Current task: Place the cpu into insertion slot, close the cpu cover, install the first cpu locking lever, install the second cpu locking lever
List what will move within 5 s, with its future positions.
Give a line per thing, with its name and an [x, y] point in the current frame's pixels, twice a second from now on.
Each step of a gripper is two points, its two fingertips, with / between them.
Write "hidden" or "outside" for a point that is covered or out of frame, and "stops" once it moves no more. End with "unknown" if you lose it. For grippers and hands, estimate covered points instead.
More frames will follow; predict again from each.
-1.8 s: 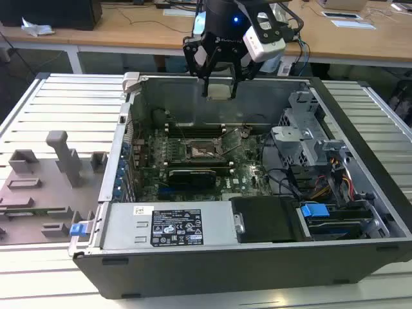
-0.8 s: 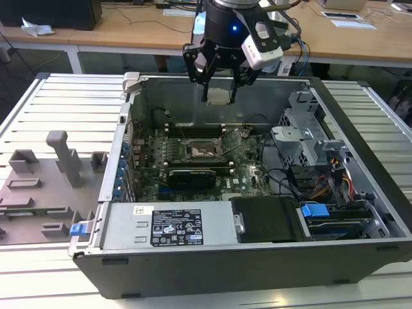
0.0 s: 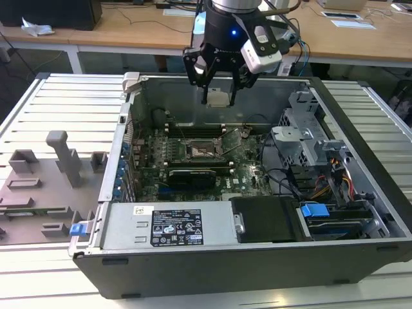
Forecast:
square silver CPU: [218, 99] [218, 101] [218, 102] [218, 104] [217, 105] [217, 106] [217, 106] [217, 108] [217, 109] [216, 111] [216, 113]
gripper: [229, 103]/[206, 102] [229, 105]/[206, 104] [228, 106]/[206, 106] [228, 107]/[206, 107] [228, 109]/[206, 108] [228, 110]/[206, 109] [228, 111]/[206, 110] [228, 112]/[205, 111] [227, 113]/[205, 112] [227, 114]/[205, 114] [227, 117]/[205, 116]

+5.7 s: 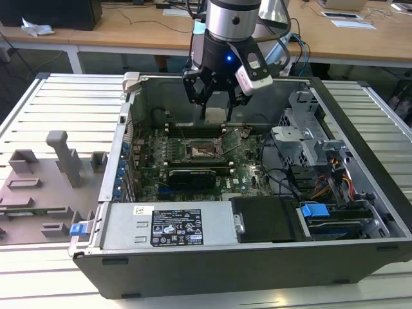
square silver CPU: [216, 115] [215, 118] [215, 120] [214, 123] [214, 124] [214, 125] [214, 126] [214, 127] [214, 128] stops
gripper: [226, 119]/[205, 118] [225, 122]/[204, 121] [225, 124]/[204, 123] [225, 126]/[204, 125] [225, 127]/[204, 127] [224, 129]/[204, 128] [224, 130]/[204, 129] [224, 131]/[204, 130] [224, 132]/[204, 131] stops

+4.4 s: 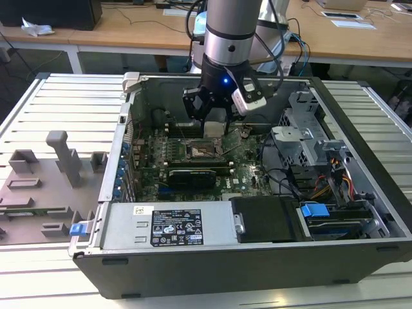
square silver CPU: [214, 129] [213, 130] [212, 131] [210, 132] [210, 133] [210, 134] [210, 135] stops
gripper: [224, 133]/[204, 132] [224, 134]/[203, 134] [222, 134]/[202, 133] [220, 135]/[201, 135] [220, 137]/[200, 136] [220, 138]/[200, 137] [220, 139]/[200, 139] stops

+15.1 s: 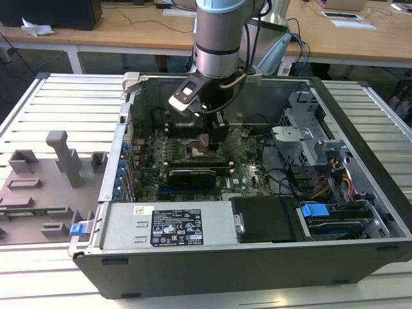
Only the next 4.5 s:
square silver CPU: [209, 140] [209, 140] [209, 140] [209, 140] [208, 142] [207, 144] [205, 145] stops
gripper: [213, 149]/[208, 136] [212, 149]/[209, 137] [210, 150]/[210, 137] [210, 150]/[210, 137] [207, 152]/[207, 139] [205, 153]/[204, 140] [203, 156]/[202, 144] stops

